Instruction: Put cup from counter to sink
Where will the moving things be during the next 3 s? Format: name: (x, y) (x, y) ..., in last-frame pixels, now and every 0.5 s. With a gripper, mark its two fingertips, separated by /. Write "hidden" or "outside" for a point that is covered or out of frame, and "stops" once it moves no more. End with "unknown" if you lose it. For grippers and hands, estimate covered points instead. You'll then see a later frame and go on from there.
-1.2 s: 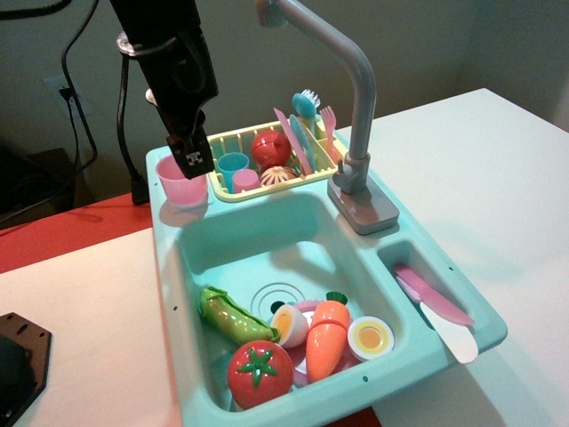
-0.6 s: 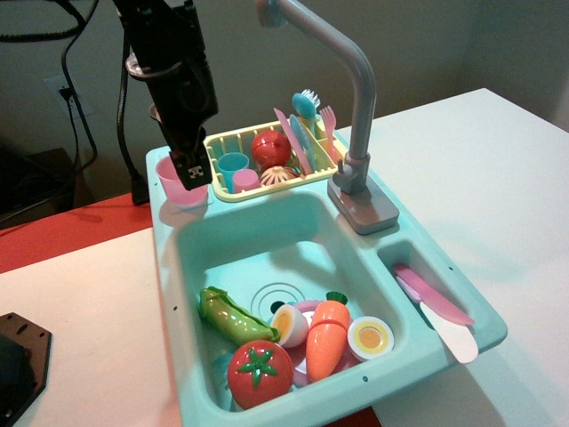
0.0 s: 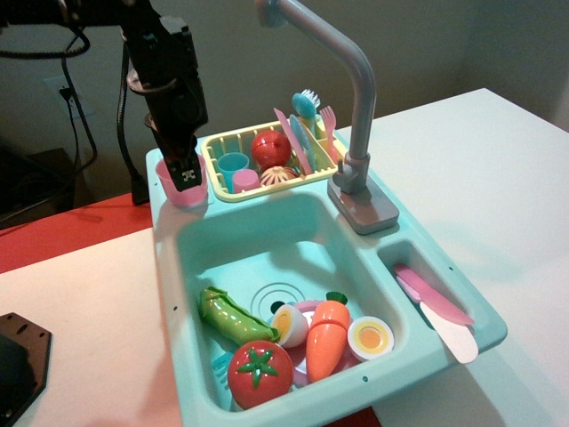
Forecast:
pink plastic cup: (183, 181) (183, 181) (181, 179) (194, 175) (247, 189) (252, 229) (258, 270)
black robot gripper: (189, 189)/(175, 160) (190, 197)/(177, 171) (190, 197)/(179, 177) (204, 197)/(193, 177) (252, 226)/(243, 196) (262, 273)/(252, 238) (271, 320)/(260, 281)

